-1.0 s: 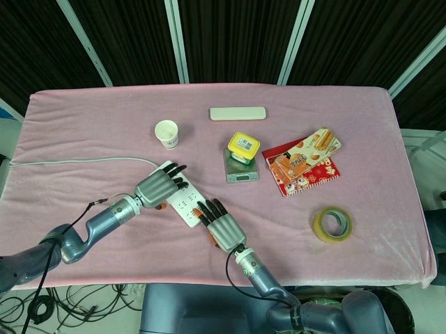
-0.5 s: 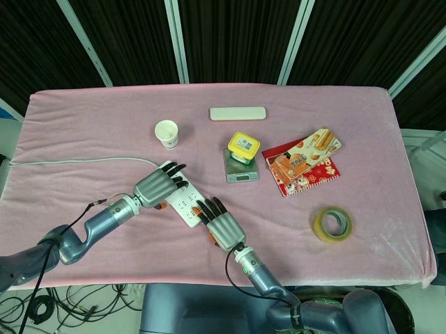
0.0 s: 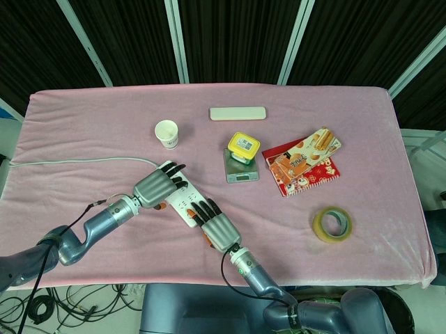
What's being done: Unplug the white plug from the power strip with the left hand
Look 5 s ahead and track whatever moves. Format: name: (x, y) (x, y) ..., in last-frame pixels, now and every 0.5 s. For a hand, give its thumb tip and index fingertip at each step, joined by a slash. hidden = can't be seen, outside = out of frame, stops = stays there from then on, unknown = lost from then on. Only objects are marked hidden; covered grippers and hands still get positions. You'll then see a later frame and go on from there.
left robot hand: (165, 205)/(187, 184) (166, 205)/(188, 186) (164, 205)/(186, 186) (165, 203)/(186, 186) (167, 203)/(186, 188) (168, 203)/(184, 190) (169, 203)/(184, 191) (169, 202)/(185, 190) (170, 200)/(185, 189) (171, 198)/(187, 185) (171, 196)/(189, 181)

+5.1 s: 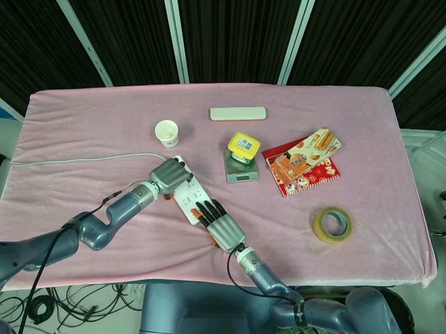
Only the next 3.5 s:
white plug: hidden hidden (173, 181) (159, 183) (127, 200) (115, 209) stops
left robot hand: (171, 196)/(190, 180) (173, 195)/(188, 179) (173, 193)/(185, 175) (158, 194)/(169, 176) (127, 211)/(136, 192) (114, 225)/(124, 198) (102, 223)/(110, 185) (67, 238)/(64, 195)
right robot hand: (211, 235)/(192, 209) (212, 236)/(193, 210) (212, 235)/(193, 210) (223, 222)/(207, 197) (273, 197)/(260, 168) (337, 186)/(330, 152) (391, 190)/(399, 151) (406, 220)/(417, 180)

